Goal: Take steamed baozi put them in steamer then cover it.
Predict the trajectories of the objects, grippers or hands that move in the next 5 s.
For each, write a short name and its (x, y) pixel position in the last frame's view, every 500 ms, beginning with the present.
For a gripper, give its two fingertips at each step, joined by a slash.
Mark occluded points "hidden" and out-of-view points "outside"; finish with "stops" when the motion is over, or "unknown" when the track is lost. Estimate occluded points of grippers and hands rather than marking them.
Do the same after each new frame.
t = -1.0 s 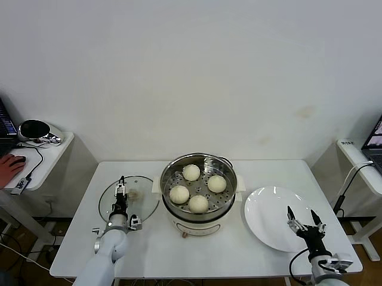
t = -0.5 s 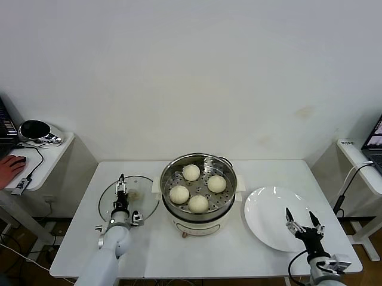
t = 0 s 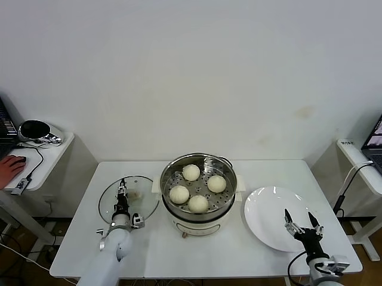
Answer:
glass lid with white handle: (129, 200) (120, 200) (109, 197) (106, 186) (127, 177) (158, 176) (188, 175) (199, 176) (198, 179) stops
robot's left gripper: (125, 178)/(127, 186) (121, 183)/(122, 184) (104, 181)/(105, 182) (94, 166)/(95, 167) (118, 150)/(119, 152) (168, 140)/(169, 141) (198, 150)/(198, 151) (196, 154)/(196, 155) (195, 158)/(195, 159) stops
robot's right gripper: (311, 214)/(289, 211) (307, 214)/(285, 210) (304, 212)/(283, 208) (304, 211)/(282, 207) (306, 212)/(284, 208) (309, 216)/(287, 211) (307, 216)/(285, 211) (305, 215)/(283, 211) stops

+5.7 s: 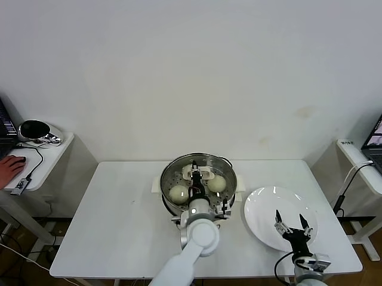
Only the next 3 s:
robot's left gripper: (196, 161)/(196, 163) (200, 157)/(202, 170) (199, 158)/(203, 177) (149, 158)/(169, 174) (119, 198)/(145, 205) (113, 232)/(139, 237) (113, 237)/(140, 241)
robot's right gripper: (302, 216)/(280, 211) (303, 217)/(281, 212) (302, 217)/(281, 212) (297, 216)/(274, 214) (290, 224)/(266, 224) (286, 226)/(262, 228) (287, 227)/(263, 229)

